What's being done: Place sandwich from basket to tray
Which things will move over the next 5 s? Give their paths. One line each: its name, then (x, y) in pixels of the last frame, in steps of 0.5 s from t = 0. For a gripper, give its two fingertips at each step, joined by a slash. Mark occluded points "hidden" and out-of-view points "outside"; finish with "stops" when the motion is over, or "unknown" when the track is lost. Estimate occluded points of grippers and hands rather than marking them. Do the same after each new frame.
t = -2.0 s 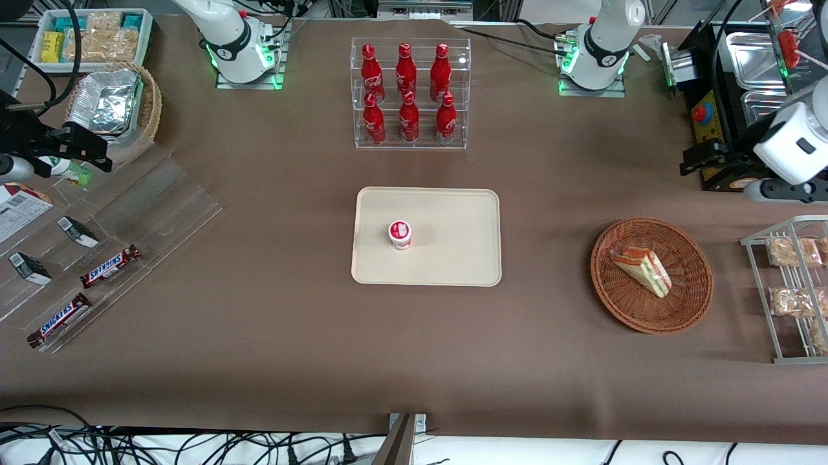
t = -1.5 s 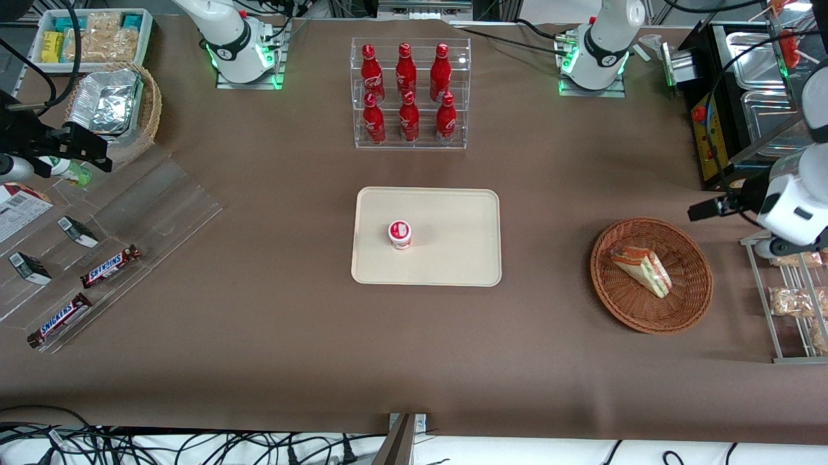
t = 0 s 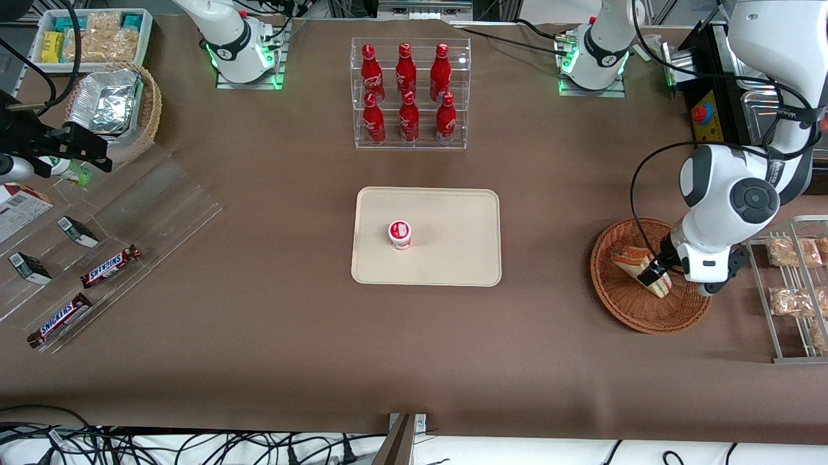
wrapped triangular sandwich: (643, 270) (643, 270) (643, 271) (646, 272) (626, 261) (575, 249) (525, 239) (484, 232) (467, 232) stops
gripper: (642, 279)/(666, 254) (634, 279)/(657, 255) (638, 272)/(647, 263) (645, 271)/(650, 267) (631, 257)/(639, 254) (575, 236)/(583, 234) (516, 214)/(524, 215) (470, 213)/(478, 214) (460, 223)/(467, 223) stops

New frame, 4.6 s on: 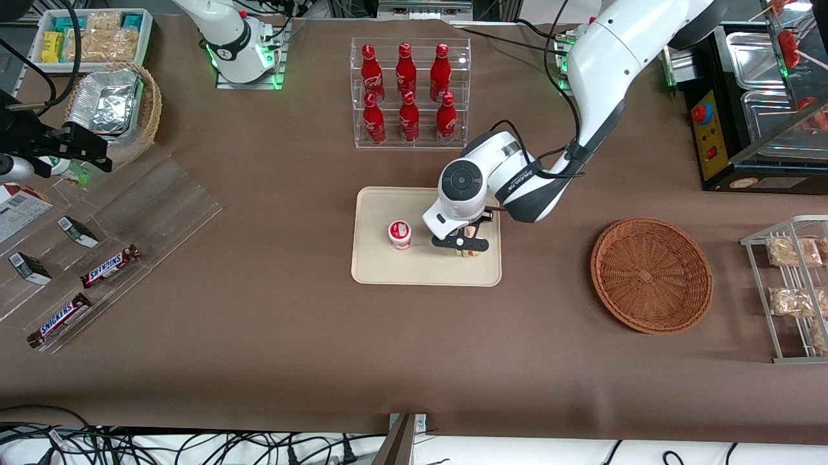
gripper: (462, 221)/(468, 221) (454, 220)/(475, 221) (468, 232)/(507, 230) (541, 247)/(584, 234) (588, 242)/(633, 231) (649, 208)/(698, 203) (681, 174)/(733, 175) (673, 173)/(723, 175) stops

